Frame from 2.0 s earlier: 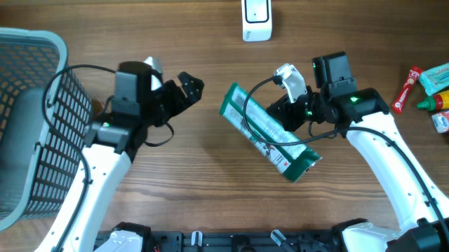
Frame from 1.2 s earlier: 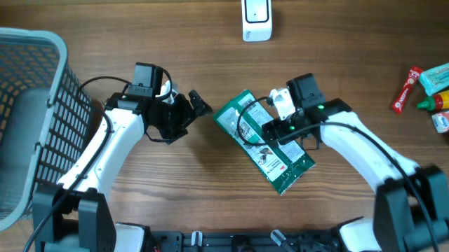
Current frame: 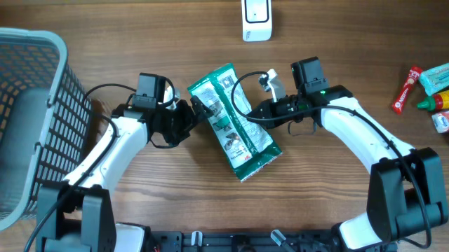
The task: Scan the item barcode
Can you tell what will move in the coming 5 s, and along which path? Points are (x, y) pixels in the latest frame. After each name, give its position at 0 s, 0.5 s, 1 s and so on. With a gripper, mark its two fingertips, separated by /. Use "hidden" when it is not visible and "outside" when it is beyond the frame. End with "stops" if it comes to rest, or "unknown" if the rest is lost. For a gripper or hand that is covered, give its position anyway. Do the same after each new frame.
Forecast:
green 3M gloves pouch: (234, 122) (232, 120) (221, 125) (223, 118) (223, 115) (230, 115) (237, 118) (239, 123) (240, 125) (237, 125) (227, 114)
robot's left gripper: (190, 133)/(212, 114) (213, 118)/(215, 116) (211, 112)/(211, 112) (214, 101)/(214, 101) (207, 100)/(207, 100) (209, 103)/(209, 103) (215, 108)/(216, 106) (190, 122)/(210, 107) (211, 110)/(224, 104) (225, 104)/(225, 104) (212, 93)/(212, 93)
robot's right gripper: (249, 118)/(249, 118) (246, 116)/(246, 116) (244, 121)/(257, 114) (241, 121)/(247, 108) (240, 115)/(249, 102) (235, 113)/(235, 104) (235, 109)/(235, 109) (242, 117)/(243, 117) (238, 119)/(238, 119) (237, 122)/(238, 115) (239, 120)/(240, 115)

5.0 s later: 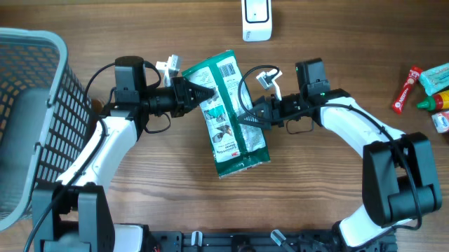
green 3M gloves pouch: (227, 114) (232, 115) (228, 111) (230, 115) (257, 134) (267, 151) (275, 131) (305, 72) (320, 38) (306, 29) (315, 32)
robot's left gripper: (212, 93)/(212, 93) (222, 95)/(222, 95) (212, 90)/(212, 90) (211, 96)/(211, 96) (190, 112)/(201, 97) (166, 156)/(188, 132) (160, 157)/(183, 134) stops
robot's right gripper: (239, 120)/(240, 115) (230, 120)/(229, 115) (229, 118)/(229, 118) (228, 112)/(228, 112) (253, 132)/(253, 132) (268, 161)/(268, 161) (272, 131)/(272, 131) (302, 64)/(303, 63) (325, 40)/(326, 40) (290, 17)/(290, 17) (300, 28)/(300, 27)

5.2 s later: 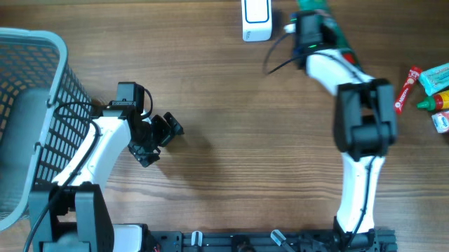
green 3M gloves pouch: (328, 35) (396, 69) (396, 79) stops
red stick sachet: (406, 90) hidden (422, 109) stops
robot's right gripper: (335, 38)/(335, 38) (382, 65)/(418, 65) outside (419, 159)/outside (371, 221)/(430, 219) outside (393, 234)/outside (358, 128)/(399, 125) (369, 123)/(377, 141) (355, 123)/(380, 137) (334, 127)/(372, 129)

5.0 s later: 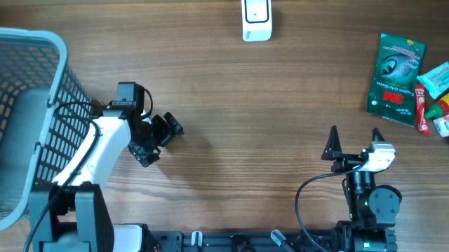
robot's left gripper: (159, 157)/(182, 134) (159, 157)/(182, 134) (159, 157)/(182, 134) (158, 121)/(189, 106) (133, 136)/(166, 133) (139, 133)/(172, 138) (128, 133)/(164, 135) stops

